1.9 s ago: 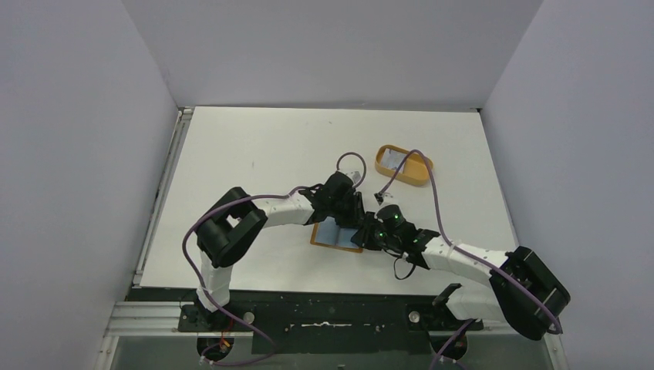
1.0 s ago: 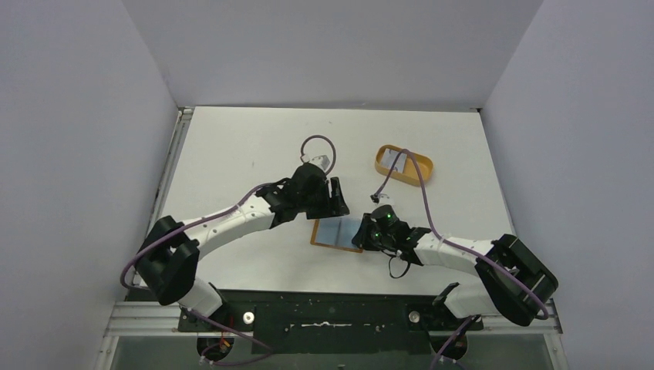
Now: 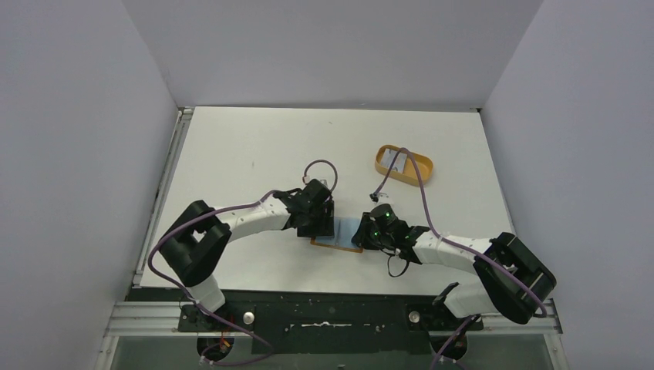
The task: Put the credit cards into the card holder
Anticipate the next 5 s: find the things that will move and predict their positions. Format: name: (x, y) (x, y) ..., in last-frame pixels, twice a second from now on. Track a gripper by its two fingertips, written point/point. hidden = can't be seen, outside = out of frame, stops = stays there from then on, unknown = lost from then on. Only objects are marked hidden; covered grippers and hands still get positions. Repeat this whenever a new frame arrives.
robot's left gripper: (318, 236)/(333, 235) (324, 235)/(335, 235) (332, 236)/(340, 235) (348, 228)/(354, 227) (351, 226)/(353, 226) (347, 226)/(359, 225) (345, 224)/(358, 223) (346, 223)/(353, 222) stops
robot's right gripper: (353, 239)/(355, 239) (354, 239)/(355, 239) (355, 238)/(356, 238) (355, 237)/(357, 237) (356, 237)/(358, 237) (355, 238)/(360, 238) (353, 237)/(362, 237) (353, 238)/(363, 238) (357, 238)/(370, 238) (356, 239)/(372, 240) (350, 234)/(369, 235)

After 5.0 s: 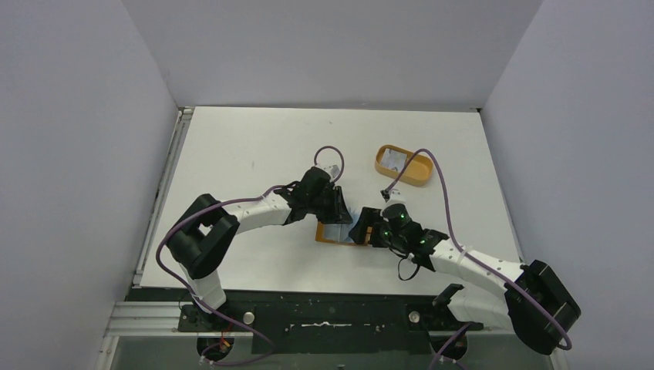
orange card holder with blue sleeves: (343, 228) (343, 228) (342, 227) (341, 227) (340, 227) (335, 227) (330, 227) (325, 228) (320, 228) (319, 229) (329, 235)
robot's left gripper: (348, 221)/(352, 220) (349, 220)/(352, 220) (348, 221)/(352, 220) (346, 221)/(353, 220) (346, 221)/(351, 220) (343, 220)/(347, 220) (333, 222)/(338, 221) (332, 221)/(336, 221) (331, 223)/(334, 222) (327, 223)/(330, 222) (318, 221)/(319, 221)
robot's right gripper: (350, 234)/(369, 235) (351, 234)/(366, 235) (351, 233)/(368, 234) (356, 231)/(375, 234) (357, 231)/(373, 235) (357, 233)/(364, 234) (356, 231)/(361, 233) (344, 227)/(359, 230) (341, 225)/(346, 226) (346, 226)/(346, 226) (355, 234)/(355, 234)

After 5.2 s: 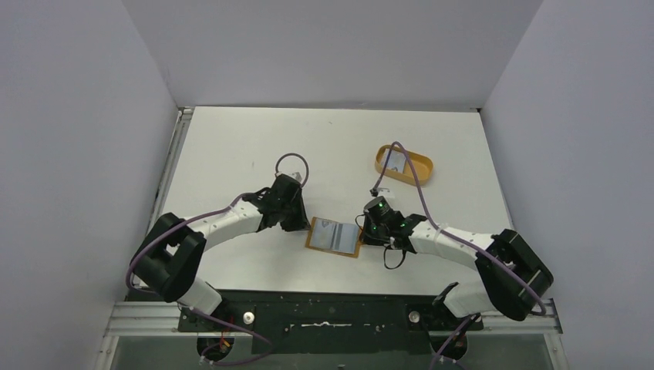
robot's left gripper: (310, 227)/(310, 227) (309, 221)/(326, 220) (332, 228)/(350, 229) (336, 230)/(354, 231) (339, 231)/(356, 232) (343, 231)/(352, 231) (344, 230)/(349, 230) stops
robot's right gripper: (361, 238)/(361, 238) (364, 239)/(364, 239) (362, 235)/(362, 235) (361, 234)/(361, 234) (361, 234)/(361, 234) (361, 234)/(361, 234) (361, 235)/(365, 235) (353, 236)/(367, 235) (343, 247)/(355, 245) stops

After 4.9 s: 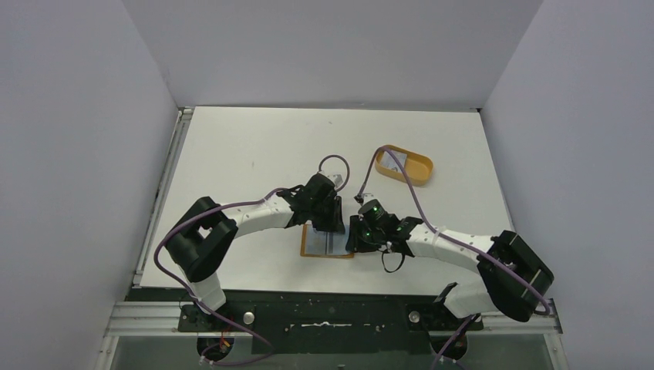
robot's left gripper: (341, 230)/(344, 231) (331, 229)/(345, 230) (316, 229)/(331, 230) (314, 234)/(323, 235) (318, 231)/(325, 232) (318, 231)/(326, 231) (308, 229)/(321, 229) (302, 242)/(313, 241) (305, 240)/(315, 239) (309, 236)/(318, 235) (315, 235)/(324, 234)
robot's right gripper: (347, 247)/(351, 247) (346, 247)/(351, 246) (349, 239)/(357, 239) (349, 242)/(357, 242) (346, 240)/(355, 241) (345, 230)/(354, 231) (342, 235)/(348, 237) (348, 238)/(352, 240) (347, 240)/(350, 241) (344, 238)/(345, 239) (336, 230)/(339, 231)

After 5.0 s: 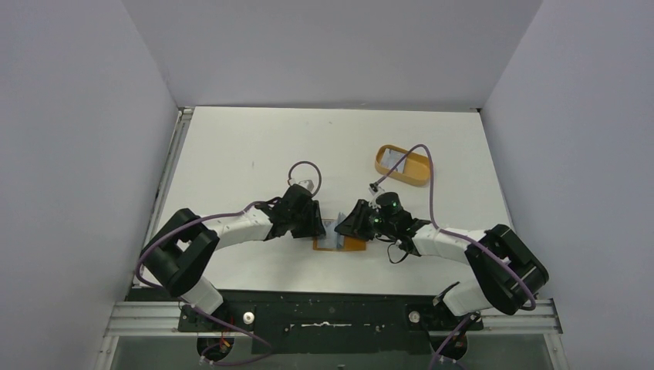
robot's left gripper: (316, 235)/(324, 234) (317, 235)/(325, 234) (316, 235)/(325, 234) (301, 237)/(315, 236) (268, 222)/(295, 218) (264, 229)/(290, 224) (266, 230)/(292, 226) (268, 231)/(293, 227) stops
robot's right gripper: (335, 230)/(339, 231) (336, 231)/(343, 233) (350, 237)/(357, 239) (357, 241)/(364, 242) (389, 193)/(404, 199) (399, 163)/(412, 173) (401, 160)/(413, 169) (399, 160)/(407, 166) (400, 160)/(410, 168) (398, 158)/(409, 168) (394, 150)/(406, 160)

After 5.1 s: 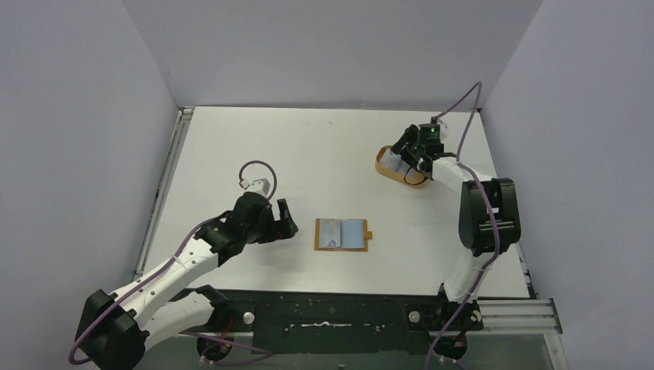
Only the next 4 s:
light grey credit card: (396, 163) (396, 163) (396, 163) (398, 163) (400, 163) (402, 163) (391, 170) (375, 180) (377, 224)
robot's left gripper: (272, 232)/(296, 228) (272, 232)/(297, 228) (272, 233)/(297, 229) (272, 233)/(297, 230) (273, 233)/(297, 230) (273, 232)/(297, 228) (272, 229)/(296, 225) (266, 222)/(290, 215) (317, 229)/(341, 233)
robot's right gripper: (393, 148)/(405, 157) (390, 157)/(402, 166) (390, 159)/(399, 166) (393, 161)/(398, 165) (399, 161)/(399, 162) (400, 158)/(400, 158) (404, 139)/(404, 139) (376, 163)/(376, 163) (384, 232)/(384, 232)

